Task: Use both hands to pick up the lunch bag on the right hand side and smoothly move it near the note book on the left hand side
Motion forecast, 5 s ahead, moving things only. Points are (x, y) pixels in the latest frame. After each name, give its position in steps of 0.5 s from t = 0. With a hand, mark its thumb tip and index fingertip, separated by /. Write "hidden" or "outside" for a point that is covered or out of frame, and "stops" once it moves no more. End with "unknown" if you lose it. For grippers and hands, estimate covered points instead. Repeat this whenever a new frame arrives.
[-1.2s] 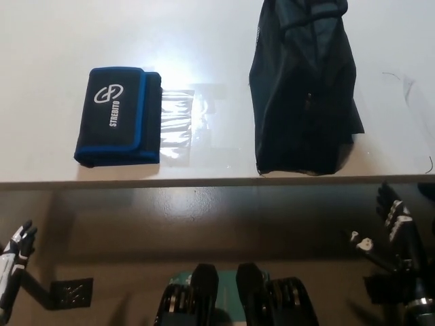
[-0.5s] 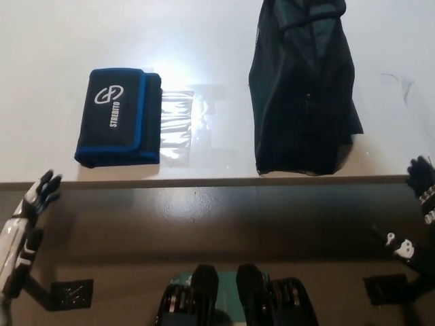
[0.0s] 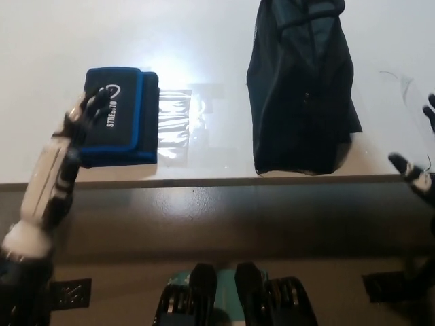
dark lunch bag: (304, 85) (304, 85) (304, 85) (304, 85) (291, 84) (266, 82) (228, 82) (193, 84) (178, 83) (183, 84) (190, 86)
left robot hand: (73, 151)/(101, 88) (116, 54)/(139, 15) (175, 7)/(198, 0) (207, 17)/(228, 28) (229, 29)/(243, 44) (226, 38)/(237, 52) (185, 47)/(201, 56) (146, 50)/(163, 56) (130, 44)/(148, 50) (124, 44)/(142, 46) (98, 68)/(117, 59)
right robot hand: (391, 156)/(434, 86) (378, 96)/(426, 41) (365, 65)/(396, 37) (358, 49)/(368, 31) (336, 45)/(343, 33) (303, 47)/(307, 32) (257, 43)/(262, 30) (218, 43)/(222, 31) (201, 41)/(205, 31) (210, 44)/(226, 21) (252, 55)/(277, 17)

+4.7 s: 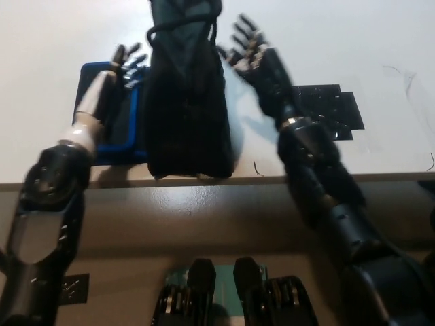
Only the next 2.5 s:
left robot hand: (122, 46)/(139, 45) (83, 84)/(103, 69) (19, 173)/(46, 142) (9, 234)/(28, 207) (1, 249)/(9, 223) (0, 244)/(5, 219)
right robot hand: (218, 47)/(241, 15) (274, 61)/(300, 19) (319, 120)/(371, 70) (332, 194)/(377, 143) (331, 215)/(375, 167) (331, 216)/(377, 169)

